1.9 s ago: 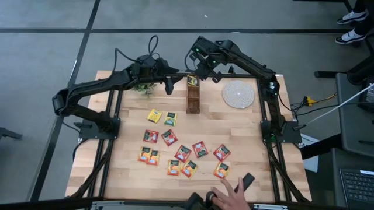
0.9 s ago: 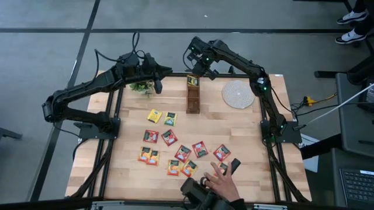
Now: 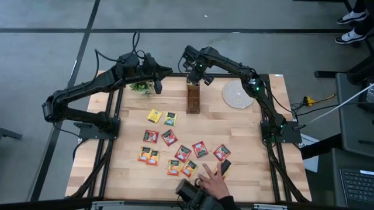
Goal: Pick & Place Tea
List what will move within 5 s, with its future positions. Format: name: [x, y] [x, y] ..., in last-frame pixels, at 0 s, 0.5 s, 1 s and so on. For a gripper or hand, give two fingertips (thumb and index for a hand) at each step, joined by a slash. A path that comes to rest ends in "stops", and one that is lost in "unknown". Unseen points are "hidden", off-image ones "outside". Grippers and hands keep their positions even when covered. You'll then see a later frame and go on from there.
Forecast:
human hand: [199, 191]/[198, 182] [198, 191]/[197, 182] [198, 190]/[196, 180] [197, 190]/[195, 179] [202, 192]/[198, 181] [207, 201]/[205, 190] outside outside outside outside outside
robot's left gripper: [172, 70]/[172, 71] [172, 70]/[172, 71] [172, 70]/[173, 71] [172, 70]/[172, 71] [172, 70]/[172, 71] [172, 69]/[172, 71] [171, 71]/[172, 73] [169, 71]/[169, 73] [160, 77]/[161, 79] [157, 89]/[158, 90] [153, 89]/[153, 91]
robot's right gripper: [195, 79]/[195, 79] [194, 79]/[193, 79] [193, 79]/[193, 79] [192, 80]/[190, 78] [191, 80]/[189, 77] [193, 80]/[193, 77] [197, 88]/[197, 88] [192, 84]/[192, 84] [178, 99]/[178, 99] [174, 112]/[174, 112] [172, 110]/[172, 110]

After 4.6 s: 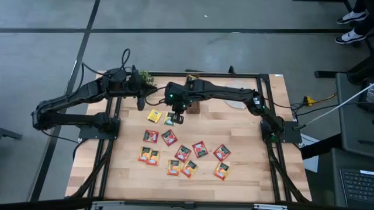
robot's left gripper: [157, 89]/[157, 90] [152, 90]/[152, 91] [152, 89]/[152, 90] [152, 93]/[153, 94] [151, 101]/[152, 102] [150, 99]/[151, 101] [150, 101]/[150, 102] [150, 101]/[150, 102] [150, 102]/[150, 103] [152, 105]/[152, 106] [152, 105]/[153, 106]

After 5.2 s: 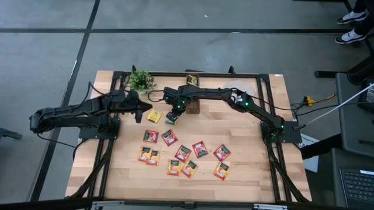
yellow tea packet with dark label: [171, 118] [171, 118] [171, 118] [171, 118] [171, 118] [171, 118] [171, 117] [171, 116] [170, 112] [168, 100] [165, 93]
robot's left gripper: [152, 106]/[153, 107] [154, 122]/[154, 123] [155, 128]/[155, 130] [161, 127]/[159, 134] [164, 121]/[162, 128] [167, 120]/[166, 126] [167, 119]/[166, 122] [167, 122]/[167, 122] [169, 117]/[169, 117] [164, 103]/[164, 103] [160, 92]/[160, 93]
robot's right gripper: [176, 115]/[176, 115] [176, 115]/[176, 115] [176, 115]/[176, 115] [176, 115]/[176, 115] [176, 115]/[176, 115] [176, 115]/[176, 115] [175, 115]/[175, 115] [175, 115]/[175, 115] [172, 108]/[172, 108] [175, 97]/[175, 96] [175, 97]/[177, 94]

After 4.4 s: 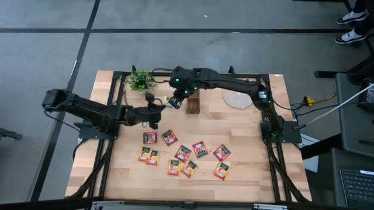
yellow tea packet with dark label: [168, 102] [165, 94] [162, 86] [161, 84] [160, 82] [162, 82] [163, 81] [166, 82] [172, 85] [177, 87] [178, 86]
robot's left gripper: [165, 106]/[165, 106] [160, 94]/[160, 94] [159, 91]/[159, 91] [158, 89]/[158, 89] [157, 88]/[157, 88] [158, 88]/[158, 88] [156, 87]/[156, 87] [161, 88]/[162, 88] [169, 93]/[169, 93] [174, 94]/[174, 94] [173, 91]/[173, 91]
robot's right gripper: [174, 98]/[174, 98] [176, 96]/[177, 94] [167, 93]/[170, 89] [168, 91]/[172, 87] [177, 99]/[180, 94] [198, 79]/[202, 72] [189, 96]/[192, 91] [184, 86]/[186, 85] [181, 89]/[183, 89] stops

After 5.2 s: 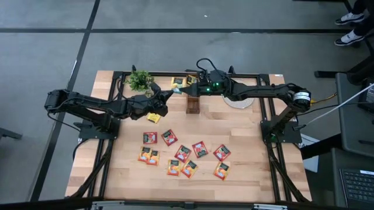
yellow tea packet with dark label: [178, 85] [178, 91] [178, 97] [180, 103] [181, 105] [181, 105] [181, 105] [181, 103] [181, 98] [183, 84] [185, 75]
robot's left gripper: [174, 91]/[174, 92] [170, 84]/[171, 87] [163, 81]/[166, 87] [165, 84]/[167, 89] [172, 98]/[172, 102] [176, 103]/[176, 107] [177, 104]/[177, 105] [177, 103]/[177, 103] [176, 94]/[176, 94] [172, 79]/[172, 79] [181, 74]/[181, 74]
robot's right gripper: [180, 90]/[180, 90] [180, 93]/[180, 93] [182, 101]/[182, 101] [184, 107]/[184, 107] [184, 107]/[184, 107] [184, 107]/[184, 107] [184, 107]/[184, 107] [185, 108]/[185, 108] [185, 105]/[185, 103] [194, 92]/[194, 89] [200, 87]/[200, 84]

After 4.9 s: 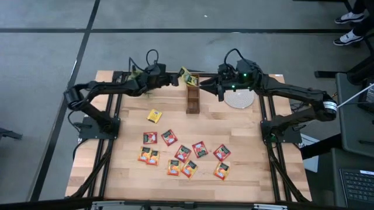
yellow tea packet with dark label: [185, 75] [187, 76] [190, 76] [192, 77] [192, 78] stops
robot's left gripper: [180, 75]/[180, 75] [185, 73]/[185, 73] [187, 73]/[188, 73] [188, 77]/[188, 77] [188, 78]/[188, 78] [188, 79]/[189, 79] [186, 78]/[190, 78] [187, 77]/[187, 77] [184, 77]/[184, 77] [183, 79]/[183, 79] [183, 80]/[183, 80]
robot's right gripper: [200, 87]/[200, 83] [200, 86]/[202, 83] [201, 86]/[203, 83] [201, 86]/[203, 82] [201, 85]/[203, 82] [201, 85]/[203, 82] [201, 85]/[203, 82] [201, 85]/[203, 82] [206, 88]/[207, 87] stops

